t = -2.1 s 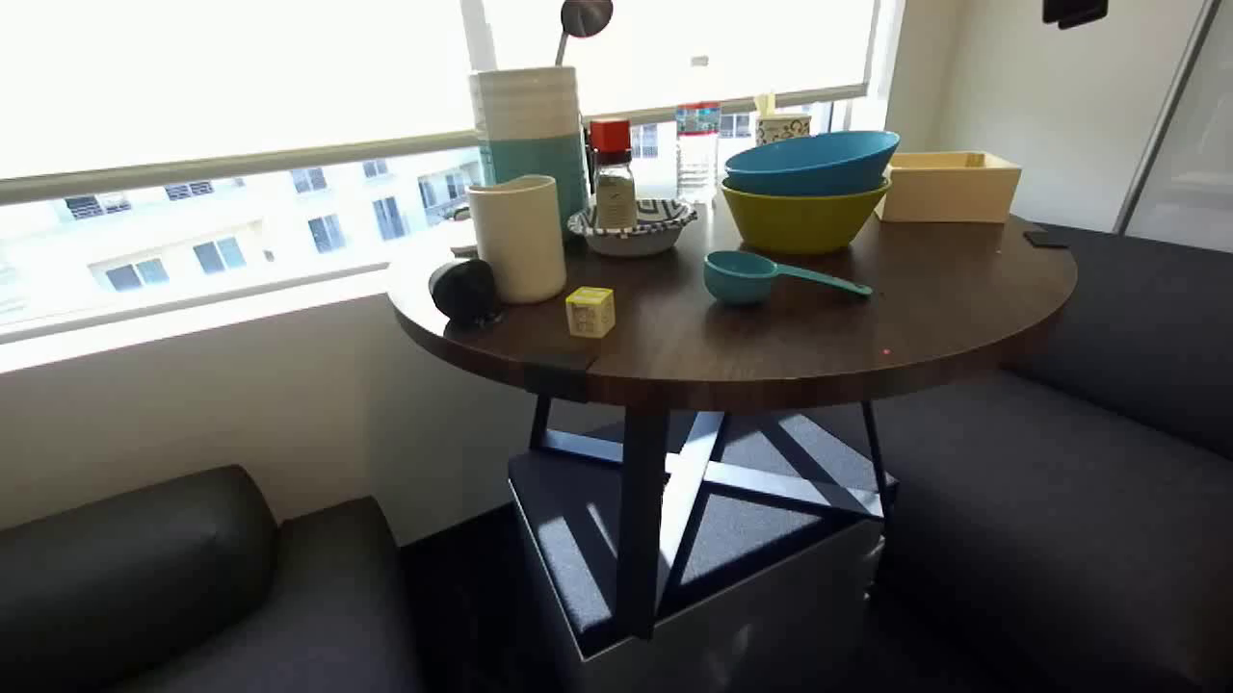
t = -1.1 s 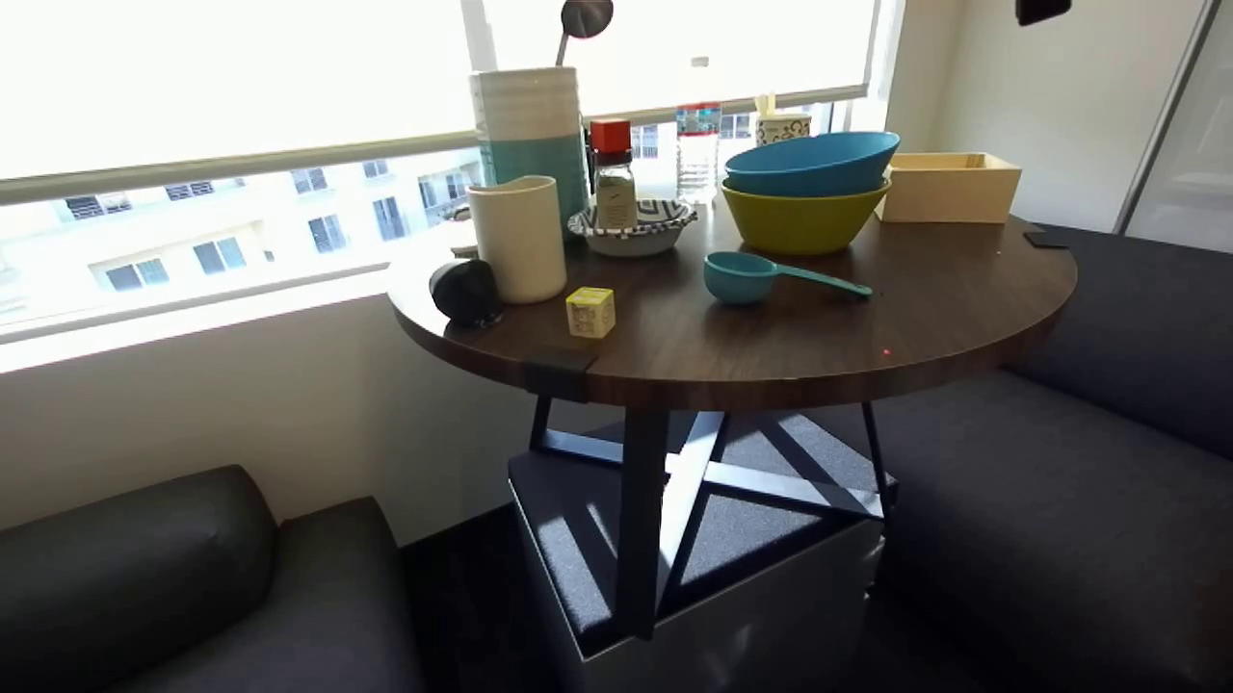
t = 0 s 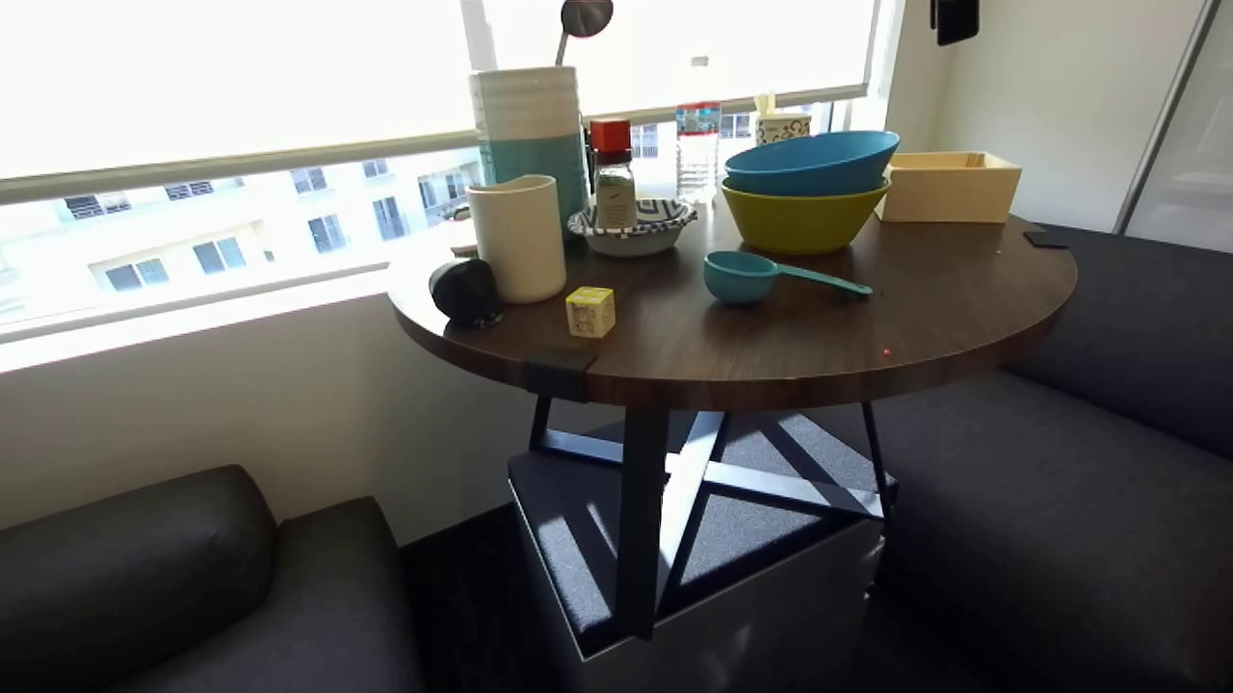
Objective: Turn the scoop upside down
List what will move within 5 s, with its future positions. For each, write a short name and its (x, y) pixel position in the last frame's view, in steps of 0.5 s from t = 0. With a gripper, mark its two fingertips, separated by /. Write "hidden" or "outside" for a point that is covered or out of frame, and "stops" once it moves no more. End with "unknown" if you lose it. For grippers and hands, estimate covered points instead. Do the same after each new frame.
gripper: (949, 23)/(956, 41) (929, 94)/(938, 86) (861, 181)/(850, 176) (833, 232)/(823, 243) (830, 257)/(827, 267) (822, 275)/(823, 283) (821, 279)/(823, 287) (847, 293)/(850, 296) (827, 290)/(823, 282) (808, 282)/(798, 278) (800, 296)/(789, 298)

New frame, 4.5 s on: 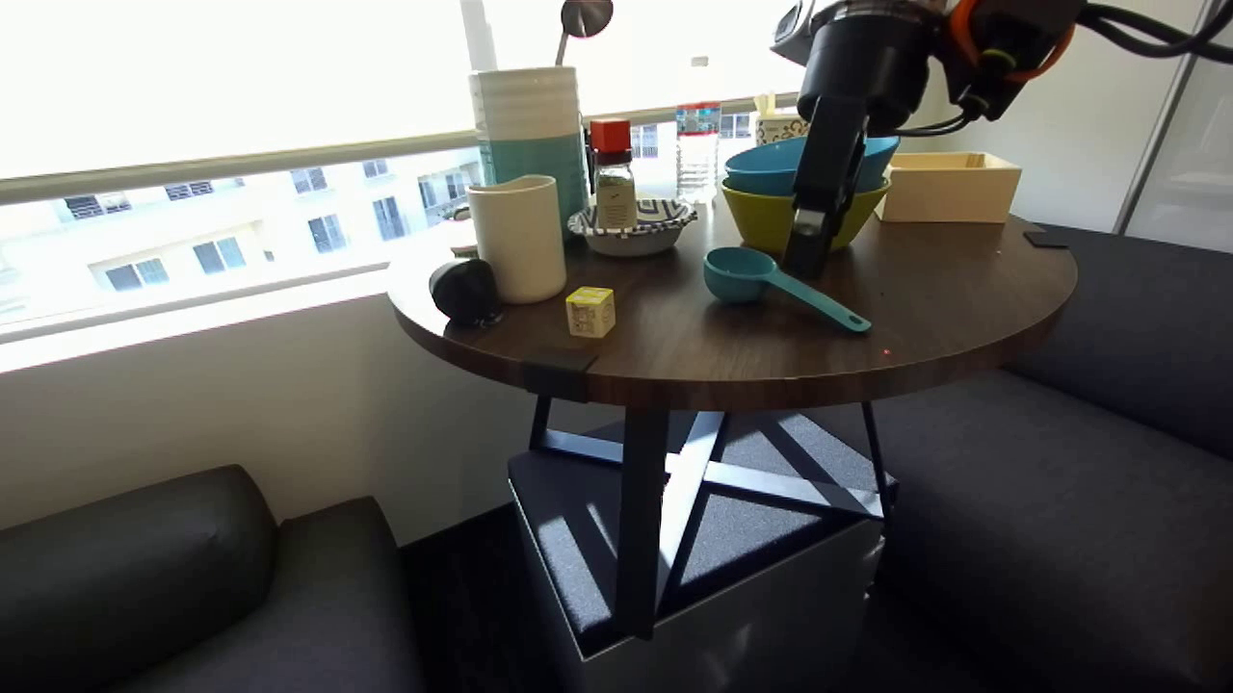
teal scoop: (767, 283) (763, 284) (760, 285) (748, 276) (731, 223) (753, 218) (789, 235) (818, 252) (826, 261) (844, 266) (843, 268)
gripper: (808, 281)/(798, 277) (801, 295)/(790, 296) (791, 307)/(786, 309) (785, 303)/(784, 303) (763, 251)/(762, 252) (781, 215)/(778, 219) (839, 250)/(837, 255) (860, 270)/(858, 275) (863, 275)/(859, 289) (874, 259)/(858, 312) (873, 258)/(856, 314)

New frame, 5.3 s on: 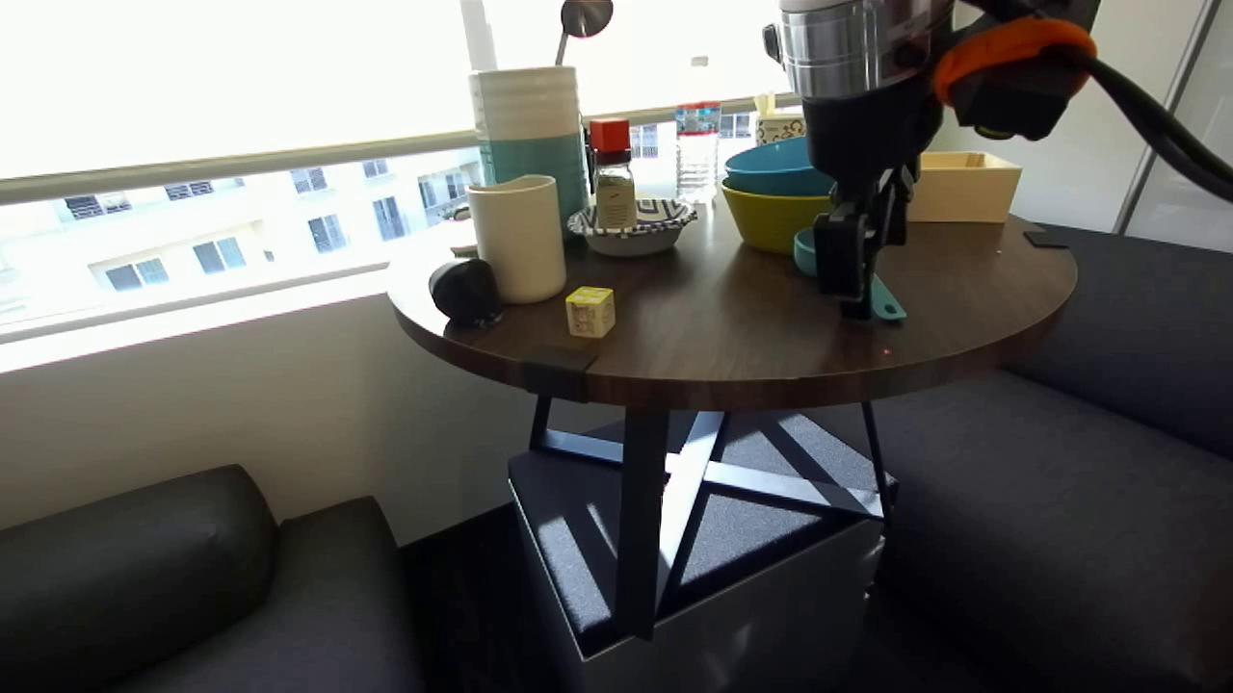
teal scoop: (840, 270) (842, 268) (836, 266) (829, 264) (801, 264) (793, 254) (824, 230) (852, 240) (861, 261) (866, 275) (872, 287)
gripper: (887, 244)/(853, 312) (907, 261)/(848, 316) (885, 279)/(822, 313) (854, 272)/(786, 296) (828, 286)/(795, 296) (808, 285)/(802, 287) (839, 259)/(833, 263) (883, 264)/(879, 271) (900, 284)/(898, 291) (902, 282)/(899, 297) (907, 251)/(893, 311)

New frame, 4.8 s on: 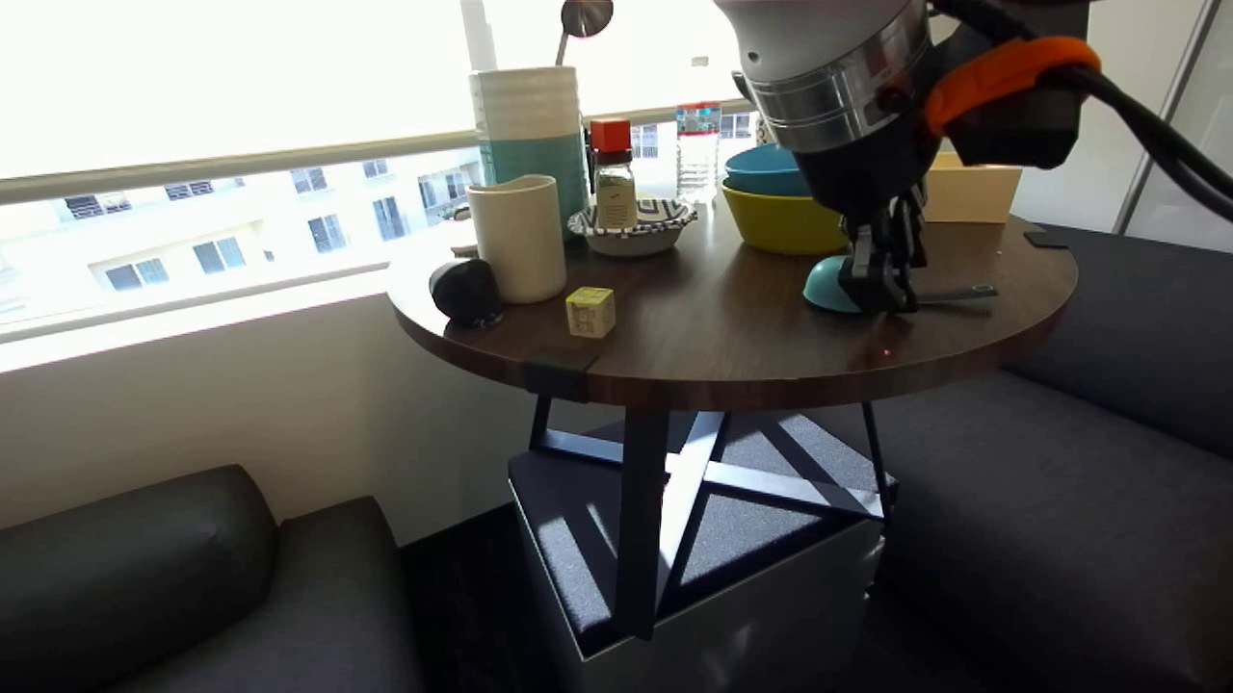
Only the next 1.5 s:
gripper: (906, 266)/(896, 308) (899, 218)/(877, 300) (899, 163)/(863, 220) (935, 171)/(879, 202)

